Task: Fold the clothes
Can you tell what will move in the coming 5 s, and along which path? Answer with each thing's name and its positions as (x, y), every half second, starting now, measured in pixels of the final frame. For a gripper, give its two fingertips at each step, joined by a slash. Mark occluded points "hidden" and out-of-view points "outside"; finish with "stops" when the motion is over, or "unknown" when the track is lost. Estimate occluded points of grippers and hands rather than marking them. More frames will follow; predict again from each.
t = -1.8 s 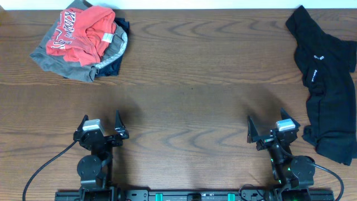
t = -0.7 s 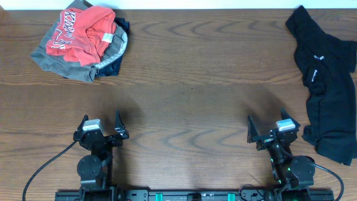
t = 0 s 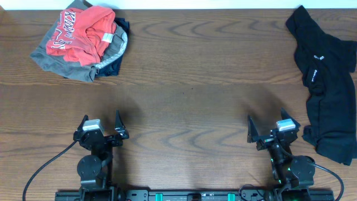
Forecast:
black t-shirt: (328, 87) (328, 87) (328, 87) (328, 87) (328, 87) (328, 87) (328, 87) (328, 87) (328, 87) (325, 85) (322, 81)
robot's left gripper: (88, 116)/(117, 111) (90, 115)/(119, 112) (91, 112)/(121, 109) (90, 88)/(121, 86) (98, 86)/(127, 85) (107, 96)/(132, 95) (107, 95)/(133, 93) (108, 95)/(133, 93) (108, 95)/(133, 93) (108, 93)/(133, 91) (107, 92)/(133, 89)
robot's right gripper: (250, 115)/(280, 109) (254, 111)/(286, 105) (260, 105)/(294, 99) (256, 65)/(291, 56) (238, 44)/(266, 37) (280, 30)/(309, 31) (354, 42)/outside outside outside (355, 62)/(355, 62) (337, 55)/(337, 55)

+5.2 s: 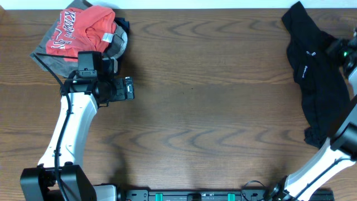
black t-shirt: (321, 80) (321, 80) (321, 80) (321, 80) (321, 80) (322, 80) (311, 75) (231, 96) (231, 78) (218, 97) (230, 99)
robot's left gripper: (107, 91)/(133, 89) (107, 90)/(133, 87) (107, 89)/(133, 87) (107, 89)/(133, 87) (107, 89)/(133, 87) (107, 89)/(133, 87) (104, 82)/(131, 80) (97, 74)/(126, 74) (94, 65)/(125, 64) (93, 60)/(124, 60) (96, 60)/(126, 60)
robot's right gripper: (336, 41)/(336, 41) (313, 38)/(329, 43) (332, 67)/(352, 74) (342, 87)/outside (347, 90)/(348, 91) (351, 80)/(351, 80) (277, 42)/(277, 42) (189, 72)/(189, 72) (221, 46)/(221, 46) (222, 61)/(222, 61) (283, 46)/(283, 46)

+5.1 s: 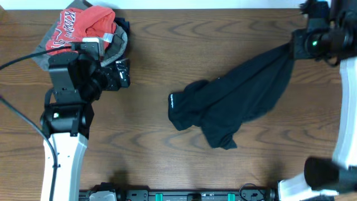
robot's left gripper: (100, 59)/(129, 60) (140, 75)/(164, 80) (152, 92)/(173, 99) (165, 98)/(182, 110) (171, 92)/(181, 100) (174, 97)/(174, 97) (154, 50)/(155, 50) (146, 50)/(161, 54) (160, 78)/(175, 83) (169, 82)/(183, 88) (184, 85)/(185, 85)
robot's right gripper: (293, 45)/(293, 45) (299, 50)/(312, 54) (277, 47)/(290, 50) (264, 47)/(276, 49) (256, 49)/(268, 51) (255, 54)/(262, 55) (240, 66)/(245, 67) (230, 63)/(245, 63) (238, 59)/(254, 59) stops

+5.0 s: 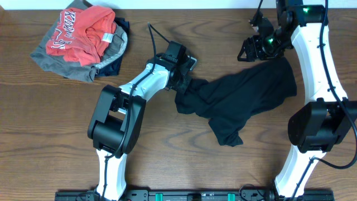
black t-shirt: (236, 97) (222, 92) (203, 86) (199, 88) (199, 88) (200, 87) (208, 80) (216, 73) (215, 74) (209, 79) (205, 82)
robot's left gripper: (184, 85)/(185, 85) (169, 62)/(170, 63) (149, 44)/(150, 44) (148, 45)/(149, 45) (148, 45)/(149, 45) (143, 44)/(144, 44) (124, 33)/(125, 34) (118, 34)/(119, 34) (137, 40)/(138, 40) (142, 45)/(143, 45) (142, 45)/(142, 45)
robot's right gripper: (239, 58)/(254, 58) (240, 64)/(252, 64) (220, 78)/(231, 77) (201, 98)/(212, 97) (202, 91)/(210, 91) (214, 89)/(214, 89) (279, 42)/(279, 42) (292, 42)/(292, 42) (279, 47)/(279, 47) (267, 45)/(280, 45) (221, 68)/(233, 63)

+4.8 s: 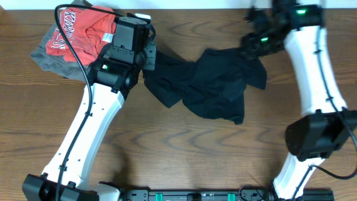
black t-shirt: (205, 82) (205, 82) (205, 82) (205, 82) (205, 82) (208, 70) (218, 39) (219, 53) (217, 87) (226, 77) (227, 83)
robot's left gripper: (142, 45)/(142, 45) (141, 45)/(142, 46) (141, 47)/(141, 47) (140, 47)/(141, 47) (140, 48)/(141, 48) (132, 39)/(133, 39) outside (77, 11)/(78, 11) (102, 40)/(103, 40) (95, 31)/(96, 31) (55, 60)/(56, 60)
robot's right gripper: (238, 54)/(251, 51) (213, 90)/(224, 86) (219, 93)/(228, 90) (222, 90)/(226, 89) (227, 88)/(227, 88) (294, 17)/(294, 17) (355, 3)/(355, 3) outside outside outside outside

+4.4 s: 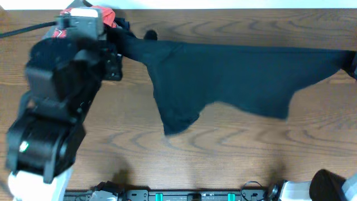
black t-shirt: (226, 76) (227, 82) (228, 87) (228, 89) (223, 77) (220, 76) stops
robot's left gripper: (104, 31)/(105, 31) (55, 60)/(56, 60) (72, 44)/(74, 44) (126, 30)/(127, 30) (144, 17)/(144, 17) (148, 4)/(155, 4) (133, 12)/(159, 14) (131, 39)/(157, 43) (140, 69)/(158, 72) (126, 75)/(155, 75) (153, 114)/(180, 115)
robot's right gripper: outside outside outside (351, 61)/(351, 61) (318, 41)/(318, 41) (297, 28)/(297, 28) (281, 28)/(306, 33) (288, 41)/(313, 47) (279, 62)/(298, 67) (282, 67)/(306, 73) (293, 85)/(317, 95)

